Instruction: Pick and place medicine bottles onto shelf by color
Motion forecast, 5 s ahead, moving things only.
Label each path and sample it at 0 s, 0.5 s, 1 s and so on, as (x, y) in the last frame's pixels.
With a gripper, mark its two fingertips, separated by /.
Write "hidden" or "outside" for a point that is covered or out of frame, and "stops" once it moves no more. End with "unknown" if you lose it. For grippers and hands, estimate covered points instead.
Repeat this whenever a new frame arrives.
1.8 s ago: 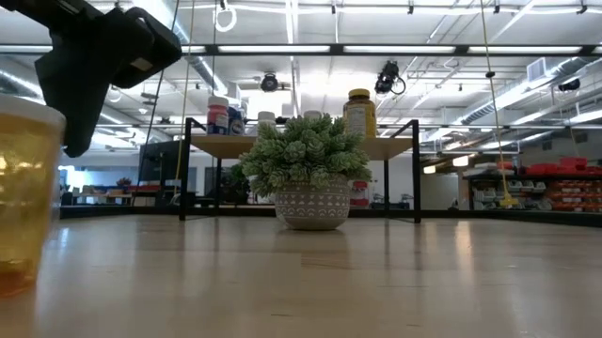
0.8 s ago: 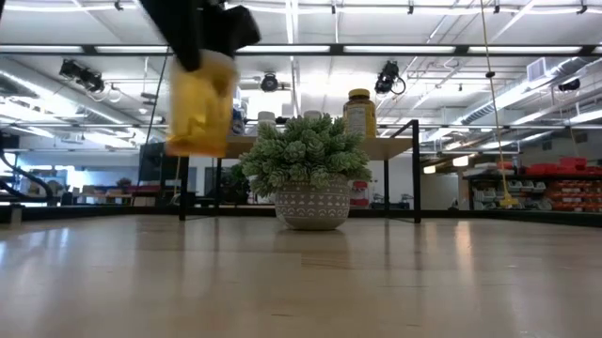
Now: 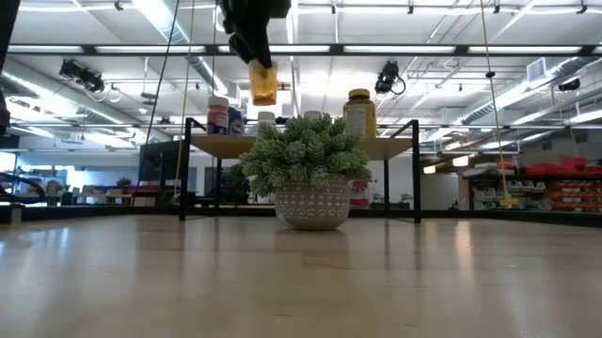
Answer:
amber pill bottle: (263, 83) (260, 103) (263, 112) (263, 116) (262, 117) stops
robot's left gripper: (264, 76)/(268, 66) (265, 91)/(270, 85) (265, 106)/(270, 101) (263, 110)/(269, 105) (262, 110)/(268, 105) (261, 111)/(267, 105) (257, 112)/(265, 107) (254, 93)/(263, 85) (258, 11)/outside outside outside
robot's right gripper: outside outside outside outside outside outside outside outside outside outside (467, 32)/(461, 59)

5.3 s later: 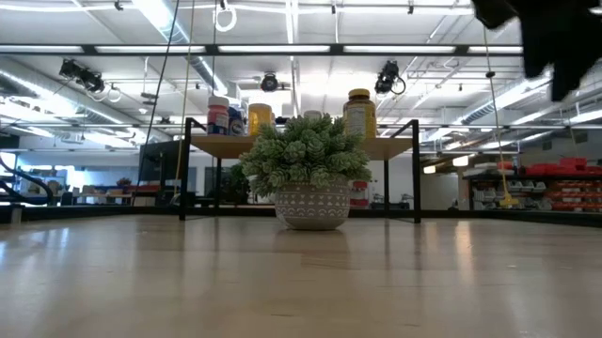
amber pill bottle: hidden hidden hidden hidden hidden hidden hidden (511, 137) (441, 124) (376, 116) (323, 111)
robot's right gripper: (533, 80)/(557, 102) outside outside outside outside outside outside (533, 122)/(575, 136) (366, 63)/(386, 78) (313, 78)/(332, 88) (320, 94)/(338, 102)

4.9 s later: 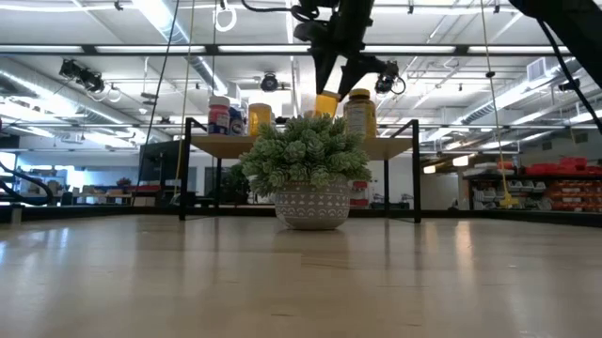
amber pill bottle: (324, 110) (321, 114) (319, 118) stops
robot's right gripper: (321, 94)/(339, 101) (320, 99)/(337, 106) (315, 103)/(333, 110) (308, 100)/(328, 109) (307, 99)/(327, 108) (310, 84)/(330, 94) (337, 57)/(358, 67) outside/(382, 17) outside outside outside

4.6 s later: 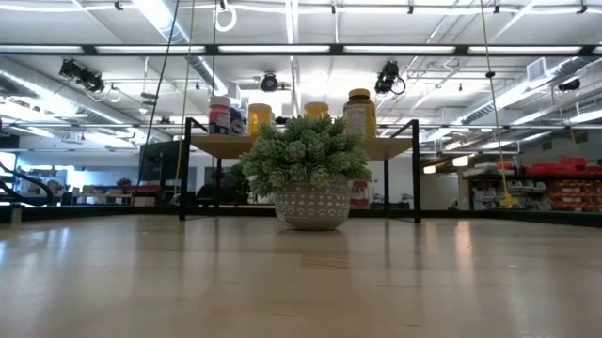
white medicine bottle: hidden hidden hidden hidden hidden hidden hidden (535, 42) (365, 77) (366, 108) (372, 113)
robot's right gripper: outside outside outside outside outside outside outside outside/(565, 19) (358, 57)/(381, 66) (358, 92)/(377, 97) (364, 100)/(381, 105)

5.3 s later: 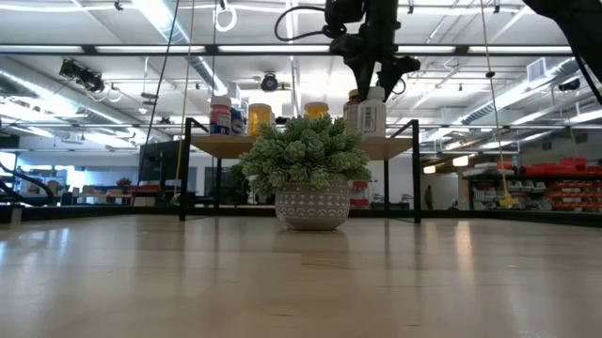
robot's right gripper: (364, 100)/(381, 105) (364, 101)/(383, 105) (366, 90)/(388, 95) (375, 36)/(396, 49) (374, 0)/(396, 17) outside outside outside outside outside (449, 23)/(450, 25)

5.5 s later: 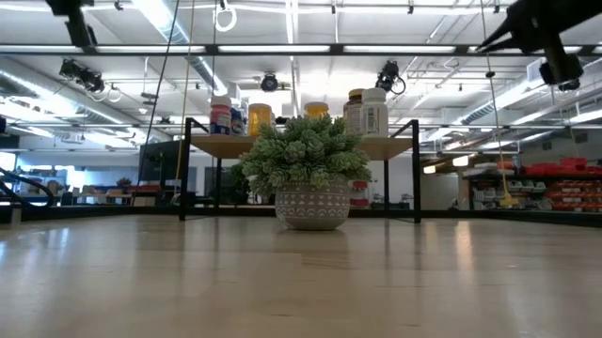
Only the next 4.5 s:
robot's left gripper: outside (145, 20)/(145, 20) (156, 53)/(156, 53) (154, 46)/(154, 46) (156, 72)/(155, 70) stops
robot's right gripper: (475, 51)/(476, 53) (479, 76)/(480, 78) (490, 76)/(491, 78) (496, 69)/(497, 71) (507, 73)/(507, 75) (471, 82)/(470, 85) (483, 75)/(483, 75) (483, 45)/(483, 45) outside outside

